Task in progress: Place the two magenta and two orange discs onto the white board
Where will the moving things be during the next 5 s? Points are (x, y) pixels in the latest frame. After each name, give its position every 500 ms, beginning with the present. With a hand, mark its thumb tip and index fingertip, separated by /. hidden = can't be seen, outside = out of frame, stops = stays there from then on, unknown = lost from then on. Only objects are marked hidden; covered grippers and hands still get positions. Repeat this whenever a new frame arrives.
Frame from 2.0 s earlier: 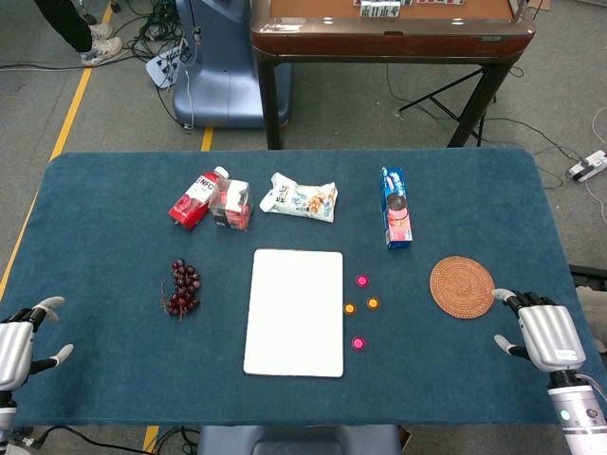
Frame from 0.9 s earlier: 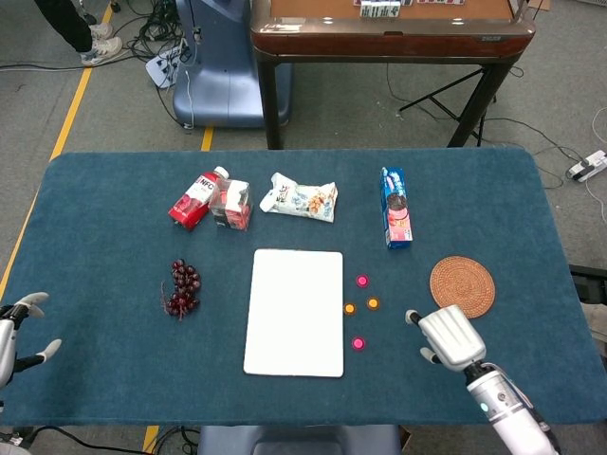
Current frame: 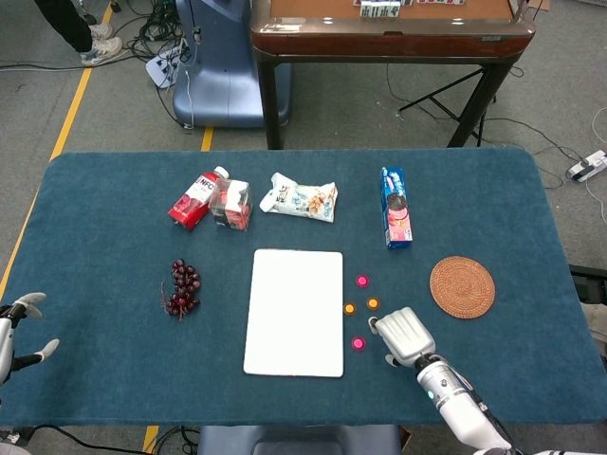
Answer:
magenta disc: (358, 343) (358, 343) (358, 343) (358, 343) (357, 343) (350, 342) (330, 338) (320, 340) stops
right robot hand: (388, 357)/(375, 332) (377, 357)/(365, 333) (368, 356)/(357, 334) (365, 353)/(356, 334) (362, 352)/(355, 335) (354, 349)/(348, 334) (336, 346)/(326, 326) (333, 336)/(316, 308) (349, 304)/(335, 273) (361, 293)/(349, 260) (366, 293)/(355, 263)

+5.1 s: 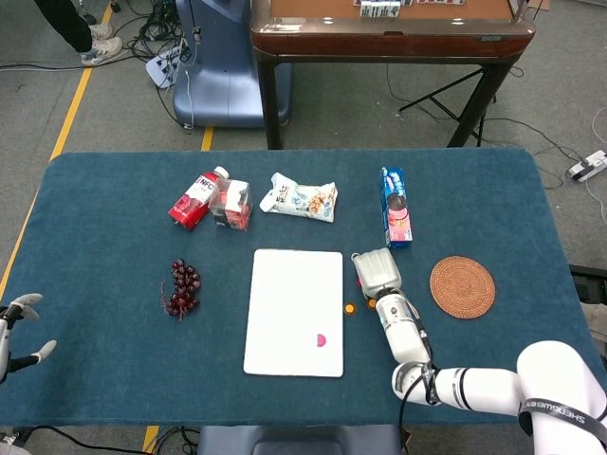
magenta disc: (362, 281) (362, 281) (362, 281) (362, 282) (362, 282) (359, 284) (345, 294) (316, 325) (303, 337) (302, 341) (302, 344)
right robot hand: (366, 293)/(357, 264) (366, 291)/(358, 270) (366, 290)/(359, 273) (365, 290)/(360, 274) (365, 290)/(360, 274) (362, 293)/(356, 276) (351, 303)/(342, 285) (322, 334)/(312, 318) (309, 345)/(300, 329) (308, 346)/(292, 324) (325, 334)/(305, 307)

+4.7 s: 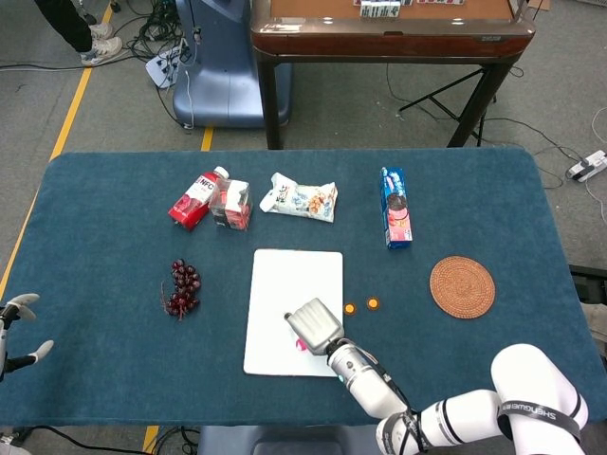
right robot hand: (309, 347)/(288, 321) (336, 325)/(317, 297) (359, 318)/(346, 290) (361, 320)/(348, 290) (360, 321)/(349, 291) (357, 321)/(348, 293) (354, 321)/(347, 294) (351, 319)/(348, 298) (352, 317)/(349, 300) (351, 317)/(348, 300) (344, 315)/(340, 298)

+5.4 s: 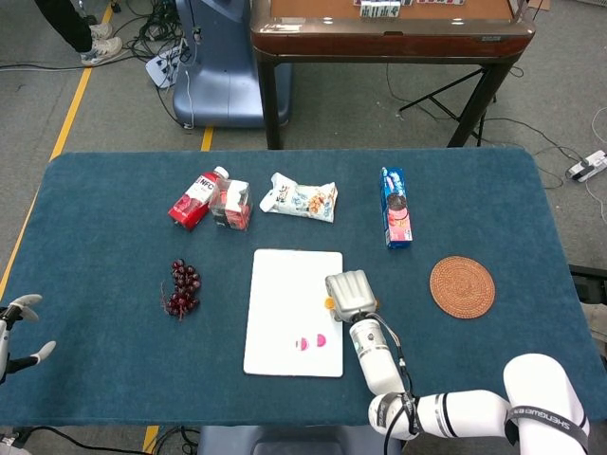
orange disc: (330, 302) (316, 300) stops
orange disc: (373, 303) (373, 303) (373, 303) (373, 303) (373, 303) (373, 303) (373, 303) (373, 303) (373, 303) (369, 304) (353, 303)
right robot hand: (334, 312)/(330, 295) (320, 309)/(315, 291) (325, 305)/(319, 275) (372, 300)/(365, 266) (389, 313)/(382, 285) (386, 318)/(380, 292) (380, 316)/(374, 293) (378, 314)/(373, 293) (377, 312)/(372, 294) (373, 312)/(368, 296) (357, 312)/(352, 295)

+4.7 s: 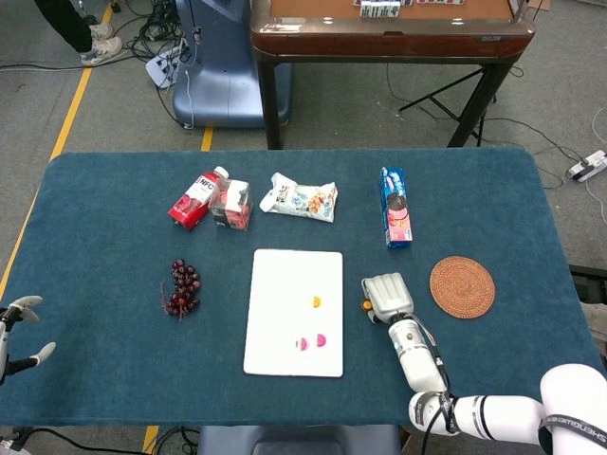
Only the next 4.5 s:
orange disc: (367, 304) (344, 302) (321, 301) (307, 300) (302, 303) (302, 309) stops
left robot hand: (55, 343)/(42, 299) (54, 343)/(40, 298) (54, 343)/(40, 298) (54, 343)/(41, 298) (53, 343)/(40, 298) (51, 343)/(38, 298) (50, 343)/(36, 298) (64, 346)/(52, 298) (68, 347)/(58, 298) (77, 350)/(70, 300)
right robot hand: (371, 313)/(366, 297) (348, 311)/(343, 294) (325, 309)/(320, 292) (312, 309)/(306, 292) (306, 312)/(301, 295) (307, 315)/(297, 288) (314, 313)/(303, 283) (381, 304)/(367, 269) (456, 320)/(452, 283) (503, 331)/(504, 298)

